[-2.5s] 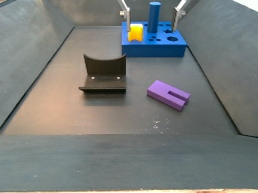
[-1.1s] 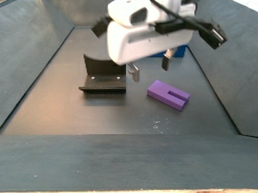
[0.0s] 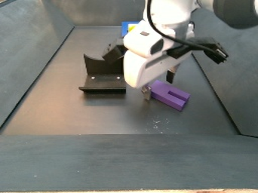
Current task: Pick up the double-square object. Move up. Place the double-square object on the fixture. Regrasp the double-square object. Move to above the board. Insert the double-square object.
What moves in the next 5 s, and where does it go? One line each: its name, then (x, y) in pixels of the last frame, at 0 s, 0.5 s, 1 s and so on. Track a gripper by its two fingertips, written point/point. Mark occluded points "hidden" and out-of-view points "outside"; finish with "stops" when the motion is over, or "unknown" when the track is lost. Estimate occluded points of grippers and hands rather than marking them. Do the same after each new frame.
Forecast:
purple double-square block: (168, 95) (168, 95) (168, 95) (171, 94) (170, 93) (172, 92) (174, 80) (176, 66) (172, 48) (168, 30) (162, 17)
gripper: (149, 97)/(168, 83) (150, 98)/(168, 84) (152, 98)/(169, 85) (157, 93)/(165, 87) (157, 92)/(165, 87) (158, 91)/(166, 85) (160, 78)/(169, 72) (162, 66)/(171, 60) (166, 45)/(176, 41) (160, 26)/(172, 23) (142, 13)/(158, 13)

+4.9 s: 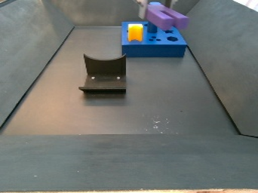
purple double-square block: (165, 16) (147, 18) (128, 21) (112, 23) (104, 24) (104, 32) (104, 48) (104, 65) (104, 69) stops
gripper: (146, 15)/(160, 15) (131, 8)/(147, 9) (118, 8)/(134, 9) (102, 18)/(118, 20) (95, 17)/(111, 18) (97, 26)/(112, 26) (98, 51)/(111, 50) (98, 62)/(110, 62) (89, 59)/(117, 59) (85, 41)/(116, 40) (83, 16)/(116, 15)

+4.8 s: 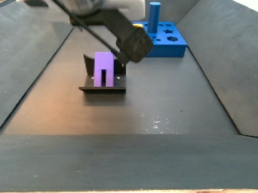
gripper: (83, 27)/(116, 26) (85, 5)/(118, 3) (85, 7)/(118, 4) (84, 9)/(118, 5) (85, 8)/(120, 5) (85, 6)/(121, 4) (84, 5)/(121, 3) (87, 14)/(122, 11) (90, 40)/(123, 37) (92, 57)/(122, 55) (92, 66)/(120, 64)

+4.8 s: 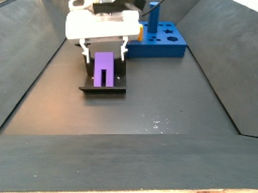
purple double-square block: (104, 69) (102, 61) (101, 53) (97, 36) (91, 13) hidden hidden hidden hidden hidden hidden
gripper: (92, 65)/(121, 62) (97, 65)/(115, 64) (96, 52)/(110, 51) (90, 29)/(105, 29) (83, 3)/(100, 2) outside outside outside outside outside outside

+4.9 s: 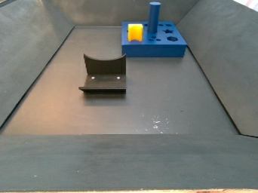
purple double-square block: hidden hidden (133, 0) (136, 4) (134, 12) (133, 17) (135, 17) (134, 17) (134, 20) (135, 24) (136, 27)
gripper: outside outside outside outside (129, 9)/(138, 9) (128, 13)/(138, 13) (130, 13)/(140, 13) (128, 14)/(138, 13) (130, 15)/(140, 15) (131, 20)/(140, 20) (131, 24)/(140, 24)

